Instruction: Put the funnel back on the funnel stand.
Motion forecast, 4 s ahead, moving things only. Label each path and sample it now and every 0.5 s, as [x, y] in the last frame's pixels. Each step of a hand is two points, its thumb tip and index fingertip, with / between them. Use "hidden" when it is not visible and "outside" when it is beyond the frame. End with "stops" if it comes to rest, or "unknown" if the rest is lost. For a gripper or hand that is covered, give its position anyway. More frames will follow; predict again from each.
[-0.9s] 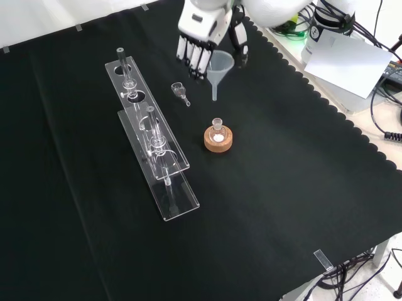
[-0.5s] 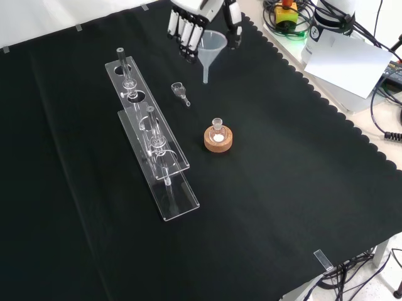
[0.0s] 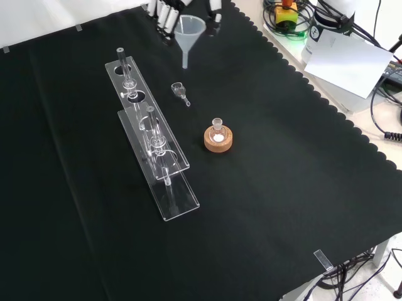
translucent plastic funnel: [188, 34] [157, 21] [142, 25] [131, 33] [120, 40] [118, 50] [118, 55] [119, 59] [119, 63]
white robot hand: [213, 33]/[168, 43] [182, 24]/[135, 28] [167, 28]/[119, 32] [155, 36]/[108, 40] [144, 44]/[97, 49] [142, 53]/[96, 58] [147, 50]/[96, 54] [153, 44]/[95, 47] [158, 38]/[95, 41]

